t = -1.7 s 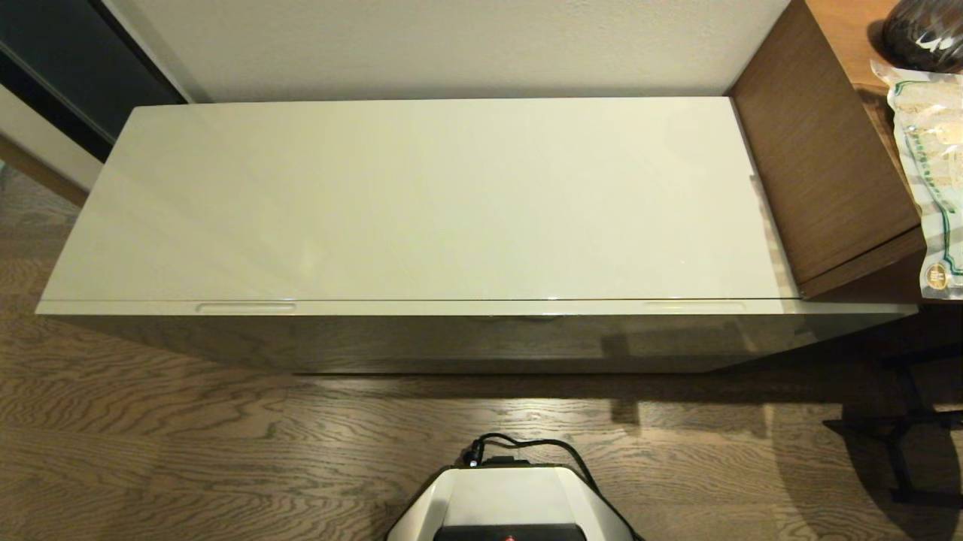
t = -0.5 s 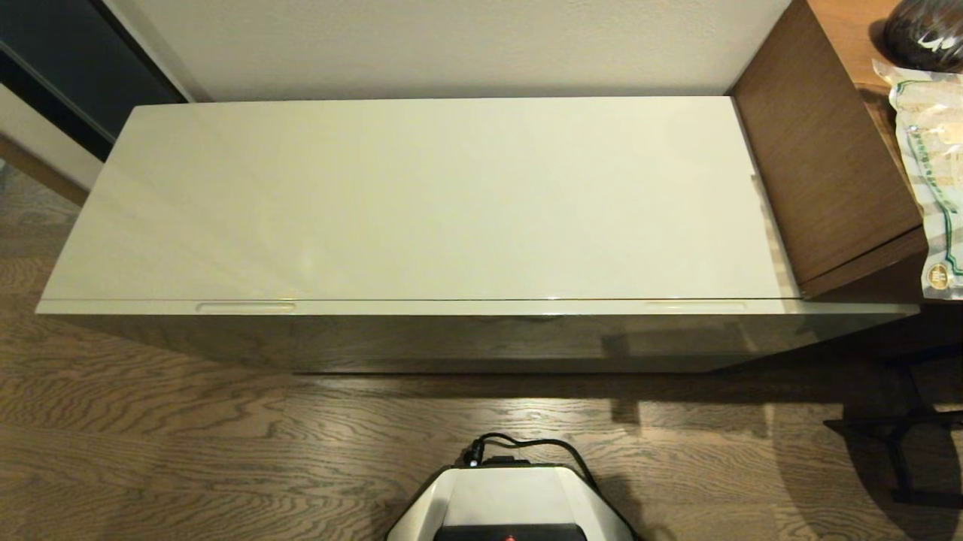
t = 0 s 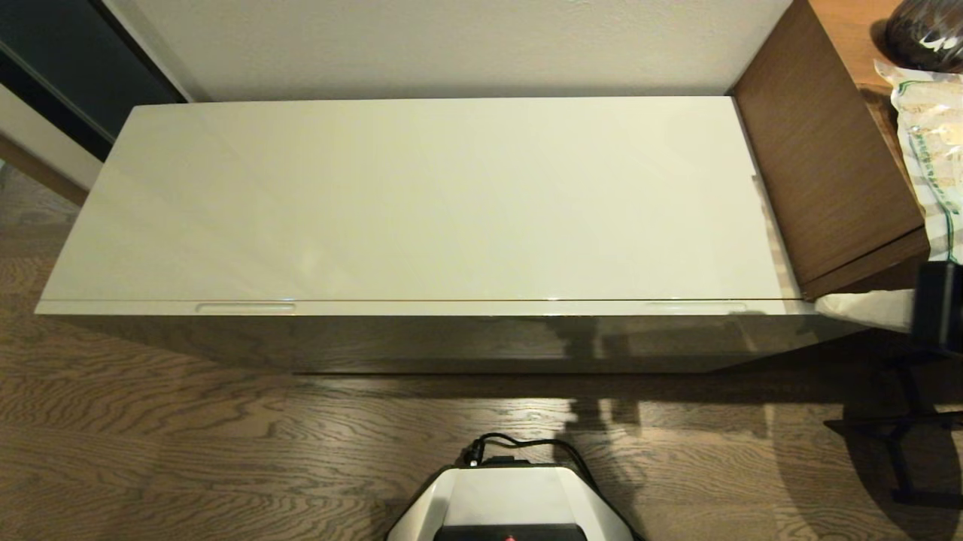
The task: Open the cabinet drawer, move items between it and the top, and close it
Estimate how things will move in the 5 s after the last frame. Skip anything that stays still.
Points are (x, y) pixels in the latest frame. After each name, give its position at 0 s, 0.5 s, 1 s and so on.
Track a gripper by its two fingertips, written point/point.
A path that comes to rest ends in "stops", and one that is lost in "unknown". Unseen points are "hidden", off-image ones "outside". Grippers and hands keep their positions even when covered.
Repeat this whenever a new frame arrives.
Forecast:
glossy cream cabinet drawer: (479, 320) (479, 320) (479, 320) (479, 320) (479, 320) (479, 326) (478, 352) (476, 399) (476, 426) stops
gray denim shorts: hidden hidden hidden hidden hidden hidden (329, 331) (320, 388) (315, 428) (313, 437) (313, 437)
robot's right gripper: (820, 303)/(822, 303) (743, 272)/(745, 272) (718, 295)/(720, 295) (707, 306)/(709, 306) (701, 299)/(703, 299) (703, 326)/(705, 326) (721, 379)/(723, 379) (819, 431)/(822, 432) outside (731, 339)/outside outside

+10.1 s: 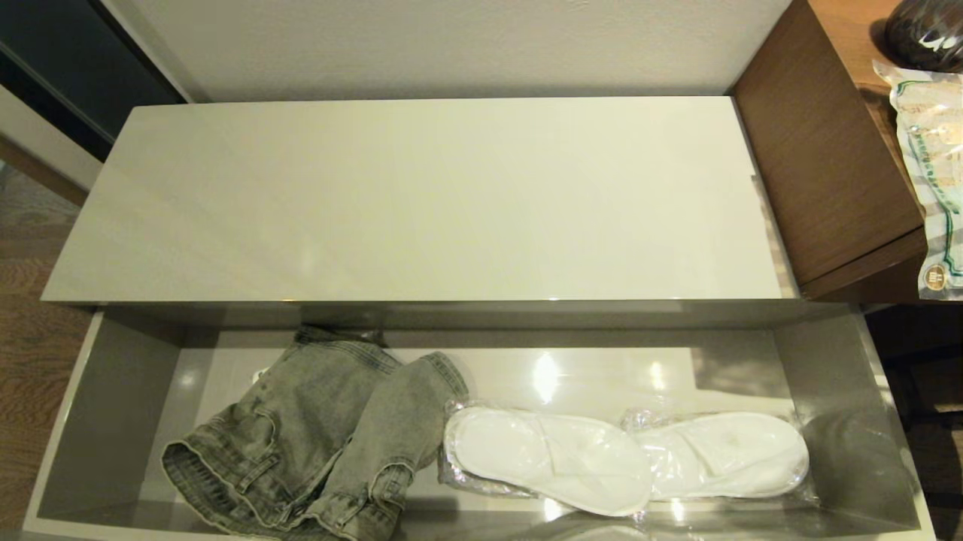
green and brown food packet: (936, 177) (936, 177) (936, 177) (936, 177) (936, 177) (936, 177) (936, 177) (936, 177) (937, 176) (931, 144) (922, 100)

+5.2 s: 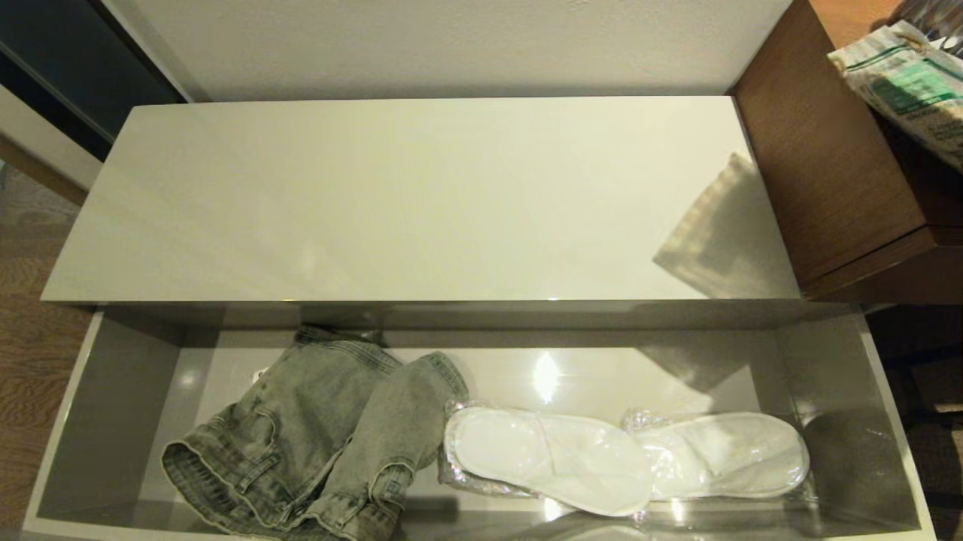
green and brown food packet: (912, 87) (865, 222) (882, 384) (784, 394) (686, 404) (608, 412) stops

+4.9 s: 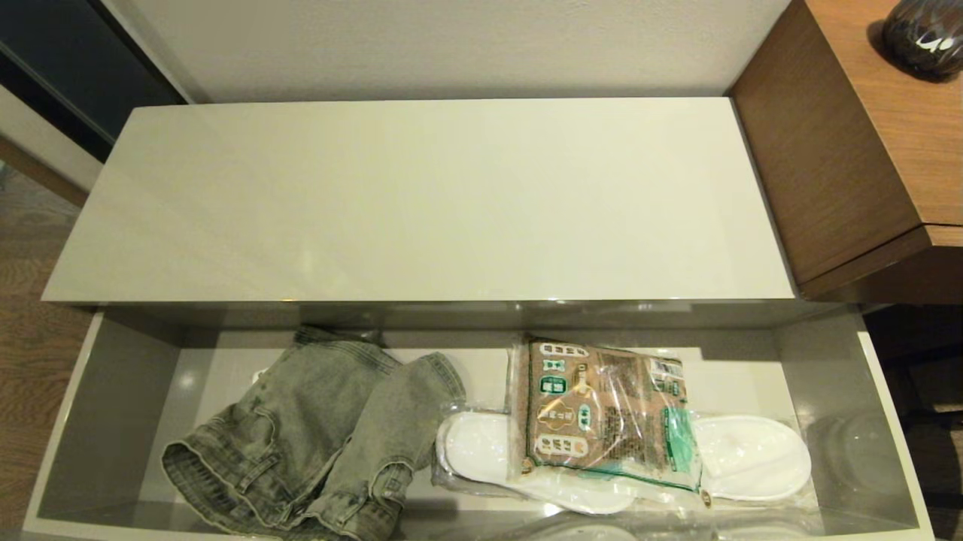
robot's left gripper: outside outside outside outside outside outside outside outside outside outside (115, 396)/(120, 396)

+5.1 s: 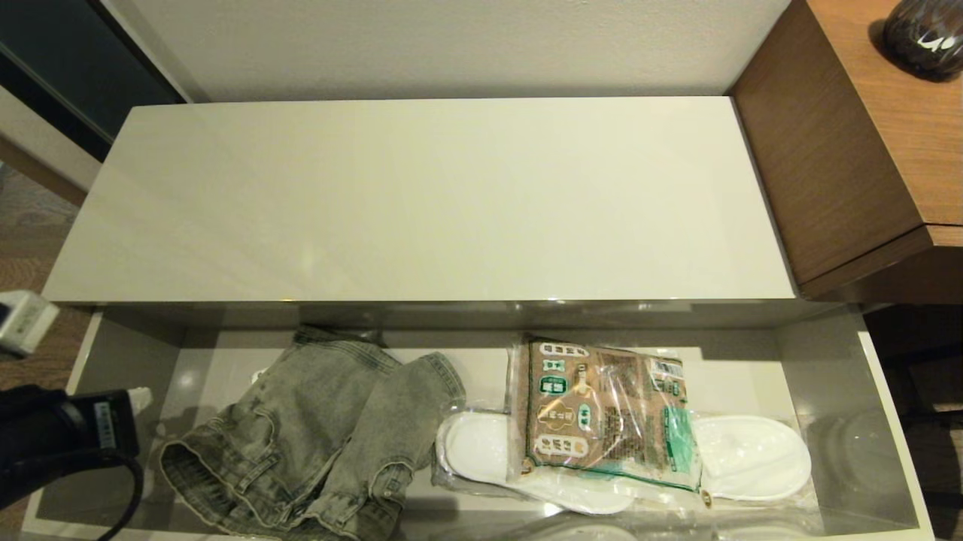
gray denim shorts: (313, 437) (313, 437) (313, 437) (313, 437) (313, 437) (315, 439) (317, 441) (323, 444) (333, 449) (334, 449) (334, 440)
robot's left gripper: (152, 387)/(157, 387) (189, 429)/(214, 426) (188, 433)/(252, 424) (209, 432)/(280, 421) (210, 451)/(285, 438) (215, 452)/(288, 436) (210, 472)/(285, 454) (228, 487)/(303, 474) (248, 495)/(321, 488) (249, 484)/(306, 477) (260, 458)/(295, 454)

